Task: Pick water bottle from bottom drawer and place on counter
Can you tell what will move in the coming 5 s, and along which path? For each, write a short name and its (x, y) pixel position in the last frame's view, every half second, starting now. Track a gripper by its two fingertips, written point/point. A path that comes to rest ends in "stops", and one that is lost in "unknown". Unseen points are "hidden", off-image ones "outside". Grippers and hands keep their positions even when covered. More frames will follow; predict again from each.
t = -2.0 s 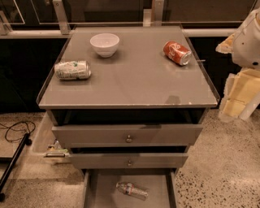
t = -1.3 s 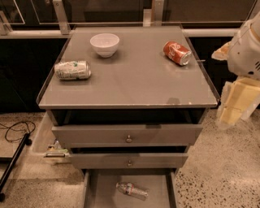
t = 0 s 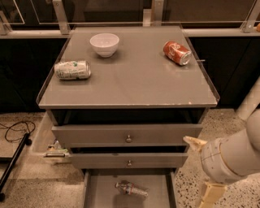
robot gripper: (184, 138)/(202, 206) (184, 143)/(195, 206) (183, 143)/(194, 206) (178, 156)/(186, 206) (174, 167)/(179, 206) (172, 171)/(173, 206) (173, 169)/(171, 206) (172, 170)/(169, 206) (165, 169)/(161, 206) (157, 168)/(153, 206) (153, 170)/(152, 206)

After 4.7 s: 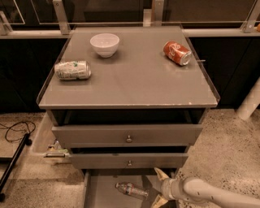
robot gripper: (155, 168)/(152, 206) (152, 171)/(152, 206) (150, 174)/(152, 206) (148, 177)/(152, 206) (145, 184)/(150, 206) (143, 189)/(147, 206) (143, 186)/(147, 206) (147, 181)/(149, 206) (153, 178)/(152, 206) (152, 178)/(151, 206) (150, 179)/(149, 206)

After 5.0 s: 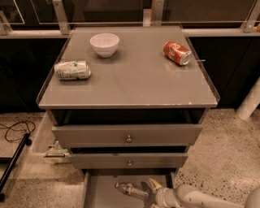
clear plastic water bottle: (132, 191) (132, 191) (132, 191) (132, 191) (132, 191) (132, 191) (132, 191) (132, 190) (134, 190) (141, 189) (153, 189)
robot gripper: (150, 179)/(149, 206) (146, 177)/(145, 206) (143, 175)/(142, 206) (142, 175)/(140, 206) (140, 177)/(137, 206) (138, 181)/(135, 204) (137, 184)/(135, 200) (137, 185)/(135, 198) (140, 184)/(138, 197) (146, 183)/(145, 197) (160, 183)/(158, 199)

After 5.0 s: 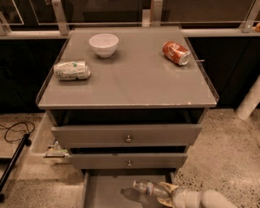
clear plastic water bottle: (153, 189) (170, 184) (188, 179) (191, 176) (199, 162) (209, 142) (216, 122) (220, 108) (214, 98) (200, 80) (188, 66)
robot gripper: (160, 183)/(158, 199) (178, 177)/(176, 197) (195, 170)/(193, 191) (198, 166)/(196, 189) (205, 152)/(204, 175) (213, 132)/(215, 156) (220, 111)/(222, 135) (224, 96)/(225, 120) (218, 86)/(219, 110) (203, 68)/(207, 90) (192, 54)/(196, 75)

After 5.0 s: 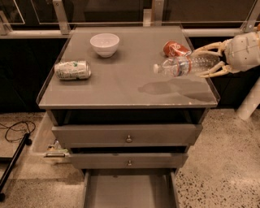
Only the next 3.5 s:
clear plastic water bottle: (188, 66) (185, 62) (176, 66) (164, 73) (157, 76) (154, 77) (154, 79) (154, 80)
robot gripper: (192, 54)/(196, 75) (189, 51)/(192, 71) (181, 56)/(183, 75) (169, 63)/(171, 81) (162, 65)/(164, 83) (159, 66)/(162, 85) (159, 65)/(163, 90) (159, 65)/(163, 93)

